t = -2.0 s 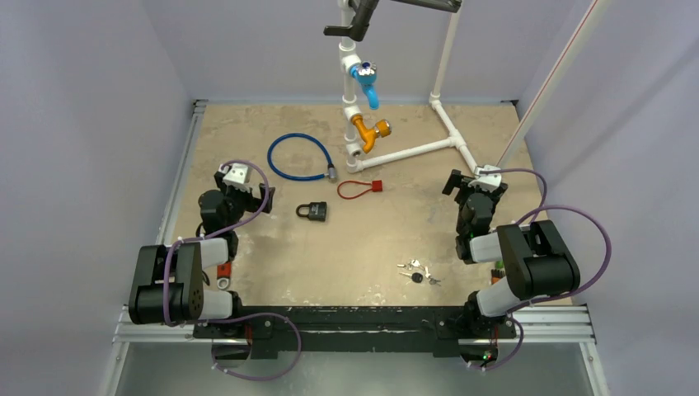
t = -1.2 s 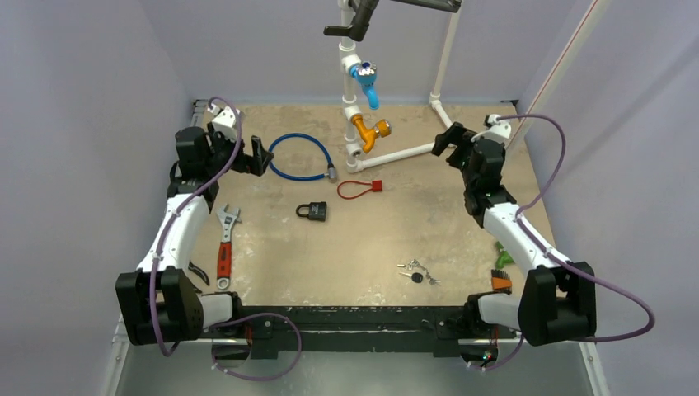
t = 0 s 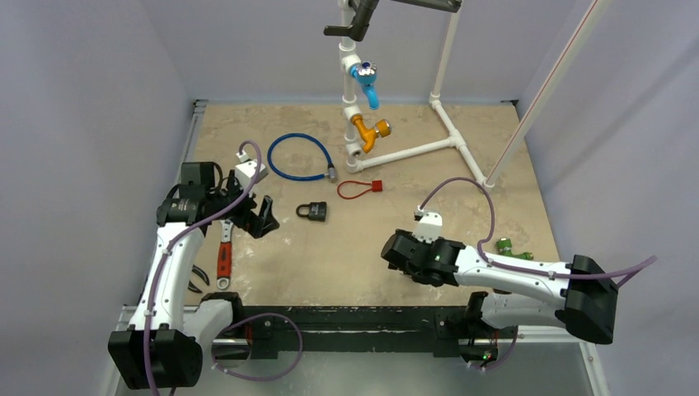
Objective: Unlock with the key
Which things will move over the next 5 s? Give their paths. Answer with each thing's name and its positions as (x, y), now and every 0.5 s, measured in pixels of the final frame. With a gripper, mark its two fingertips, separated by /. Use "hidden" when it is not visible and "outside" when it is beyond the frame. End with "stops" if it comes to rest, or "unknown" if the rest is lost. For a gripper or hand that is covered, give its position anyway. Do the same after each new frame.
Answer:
robot's left gripper: (257, 207)/(278, 224) (261, 208)/(281, 227) (263, 211)/(283, 231) (265, 213)/(282, 231) (276, 218)/(291, 238) (300, 238)/(306, 266) (319, 238)/(323, 268) (328, 235)/(330, 247) (330, 243)/(330, 243) (322, 245)/(322, 245) (318, 248)/(318, 248)
robot's right gripper: (397, 257)/(419, 262) (400, 259)/(415, 263) (403, 258)/(414, 261) (409, 261)/(409, 261) (394, 249)/(394, 249) (361, 230)/(361, 230) (341, 229)/(341, 229) (332, 230)/(332, 230) (331, 232)/(331, 232) (335, 234)/(335, 234) (338, 240)/(340, 239)

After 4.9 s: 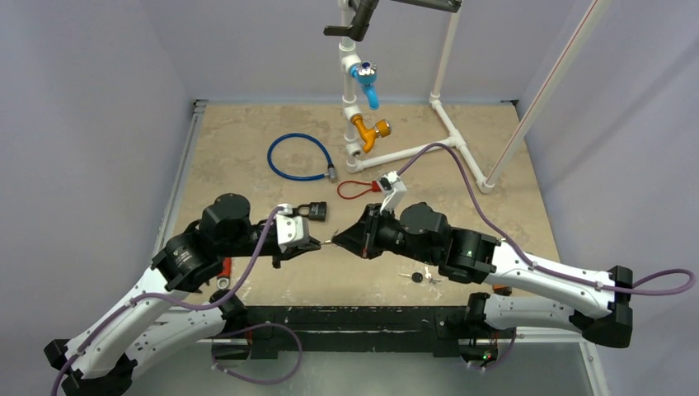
small silver keys on a ring: (331, 240) (326, 267) (317, 271) (314, 271) (312, 271) (313, 269) (313, 280) (315, 283) (312, 283) (315, 280) (322, 281)
robot's left gripper: (319, 247)/(319, 247) (312, 266)/(312, 266) (311, 270)/(311, 270) (310, 271)/(310, 271) (308, 272)/(308, 272) (308, 271)/(308, 271) (305, 279)/(305, 279) (305, 281)/(305, 281) (305, 280)/(305, 280) (306, 279)/(306, 279) (306, 265)/(301, 291)
robot's right gripper: (337, 238)/(337, 238) (339, 223)/(354, 214) (313, 278)/(318, 261) (313, 275)/(314, 270) (313, 270)/(313, 270) (311, 272)/(312, 270) (324, 264)/(337, 241) (315, 273)/(320, 258) (316, 274)/(320, 257) (313, 278)/(313, 277) (318, 277)/(318, 277)

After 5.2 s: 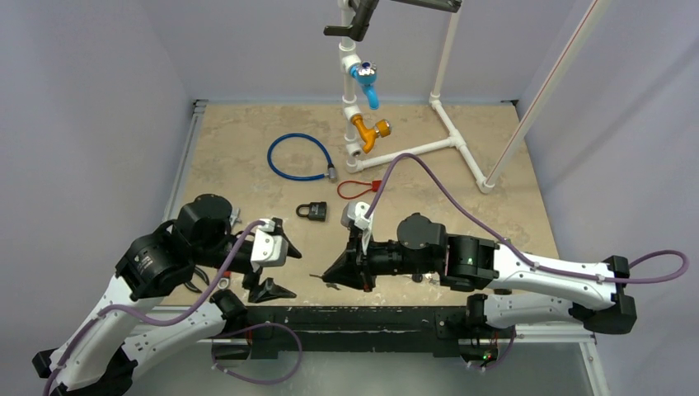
small silver keys on a ring: (325, 281) (321, 281) (319, 279) (318, 275) (315, 269) (315, 272) (322, 269) (323, 266) (324, 264) (326, 259) (335, 250)
robot's left gripper: (300, 260)/(296, 293) (306, 270)/(305, 279) (308, 273)/(306, 285) (308, 276)/(308, 276) (297, 261)/(297, 261) (303, 267)/(303, 267) (311, 262)/(311, 262) (314, 257)/(314, 257) (314, 253)/(314, 253) (316, 249)/(316, 249) (321, 240)/(319, 238)
robot's right gripper: (324, 277)/(324, 277) (321, 278)/(321, 278) (317, 276)/(317, 276) (317, 276)/(317, 276) (321, 270)/(328, 251) (313, 254)/(322, 236) (320, 260)/(326, 249) (319, 263)/(321, 257) (322, 261)/(323, 258) (324, 257)/(324, 257) (333, 249)/(333, 249)

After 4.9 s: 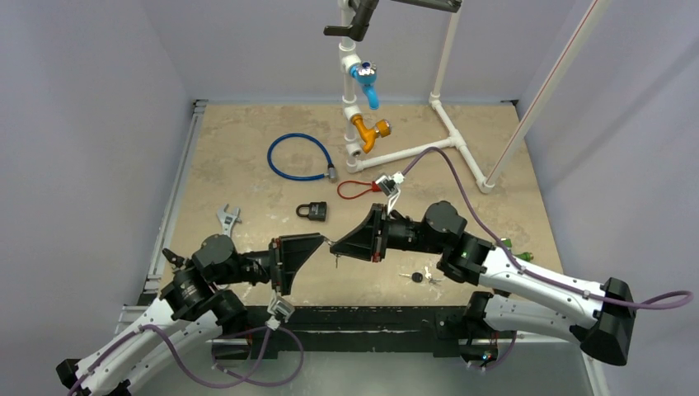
small silver keys on a ring: (333, 252) (348, 241) (358, 239) (363, 238) (359, 238) (357, 238) (357, 237) (359, 238) (362, 243) (366, 250) (369, 254)
blue cable lock: (301, 158) (301, 158) (301, 158) (301, 158) (301, 158) (301, 158) (275, 163) (272, 202) (281, 231) (287, 245) (287, 245)
robot's left gripper: (321, 239)/(319, 238) (285, 168)/(288, 199) (280, 161)/(289, 191) (287, 153)/(297, 175) (288, 164)/(292, 187) (287, 172)/(288, 181) (271, 182)/(271, 182) (271, 220)/(271, 220) (280, 260)/(279, 268) (293, 237)/(288, 259) (318, 223)/(306, 241)
robot's right gripper: (333, 249)/(333, 249) (348, 240)/(348, 240) (361, 239)/(361, 239) (363, 237)/(363, 237) (360, 237)/(360, 237) (357, 237)/(357, 237) (358, 236)/(358, 236) (360, 237)/(360, 237) (365, 240)/(365, 240) (367, 247)/(367, 247) (371, 252)/(371, 252)

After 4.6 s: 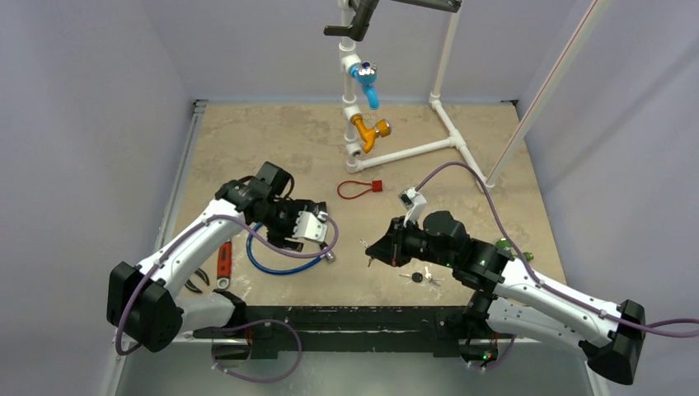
small silver keys on a ring: (367, 253) (369, 254) (371, 254) (372, 253) (370, 248) (362, 245) (354, 246) (347, 252) (343, 256) stops
robot's left gripper: (301, 223)/(295, 246) (321, 226)/(308, 242) (326, 232)/(314, 242) (317, 240)/(316, 240) (318, 219)/(318, 220) (304, 218)/(304, 219) (300, 222)/(300, 222) (301, 223)/(301, 223) (303, 229)/(303, 229) stops
robot's right gripper: (368, 250)/(368, 250) (371, 252)/(371, 252) (371, 250)/(371, 250) (373, 248)/(373, 248) (371, 247)/(371, 247) (362, 237)/(362, 237) (352, 248)/(352, 248) (346, 254)/(346, 254) (343, 254)/(343, 254) stops

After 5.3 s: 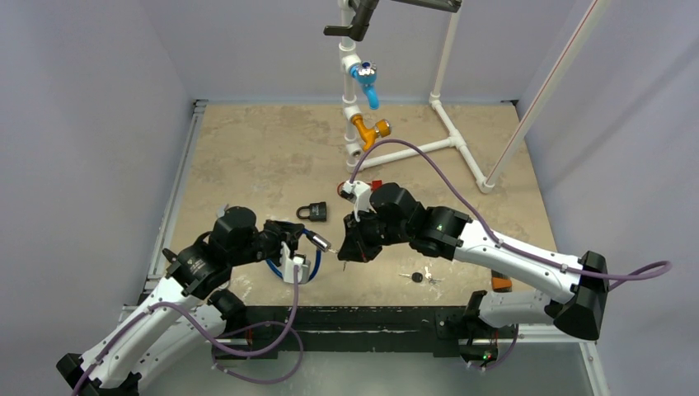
small silver keys on a ring: (341, 257) (341, 256) (341, 257) (338, 257) (337, 260) (336, 262) (335, 265) (336, 265) (333, 267) stops
blue cable lock: (296, 253) (295, 253) (293, 253) (290, 254) (289, 251) (289, 248) (288, 246) (288, 244) (286, 241) stops
robot's right gripper: (341, 255)/(341, 255) (342, 253)/(342, 253) (342, 255)/(342, 255) (338, 255)/(338, 255) (336, 249)/(336, 249) (335, 254)/(335, 254) (336, 262)/(336, 262) (336, 263)/(336, 263) (333, 265)/(333, 265) stops

